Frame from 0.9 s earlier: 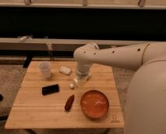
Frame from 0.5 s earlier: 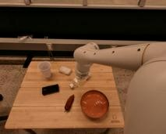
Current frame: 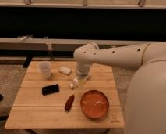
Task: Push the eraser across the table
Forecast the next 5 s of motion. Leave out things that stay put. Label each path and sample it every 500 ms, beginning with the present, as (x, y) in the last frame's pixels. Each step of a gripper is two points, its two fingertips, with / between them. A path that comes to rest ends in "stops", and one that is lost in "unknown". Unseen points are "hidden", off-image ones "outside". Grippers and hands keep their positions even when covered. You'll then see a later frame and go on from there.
black eraser: (51, 90) (51, 90) (51, 90) (51, 90) (51, 90) (51, 90) (51, 90) (51, 90) (51, 90) (48, 90) (45, 90)
robot's right gripper: (79, 88)/(75, 74) (79, 88)/(75, 74) (79, 88)/(75, 74) (75, 89)/(70, 76) (68, 93)/(61, 81) (66, 95)/(59, 84) (67, 95)/(60, 85) (68, 96)/(61, 86) (67, 97)/(61, 88) (65, 99)/(58, 90) (62, 99)/(54, 91)

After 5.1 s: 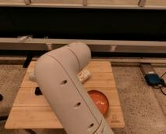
black eraser: (44, 90) (39, 91) hidden hidden hidden hidden hidden hidden (27, 93) (27, 93) hidden
robot's right gripper: (61, 99)/(53, 91) (56, 99)/(47, 91) (55, 99)/(47, 91) (45, 103)/(36, 95) (44, 103)/(35, 96) (44, 103)/(35, 96) (45, 103)/(35, 96) (45, 103)/(35, 96) (45, 103)/(35, 96) (45, 102)/(36, 95) (43, 100)/(33, 94)

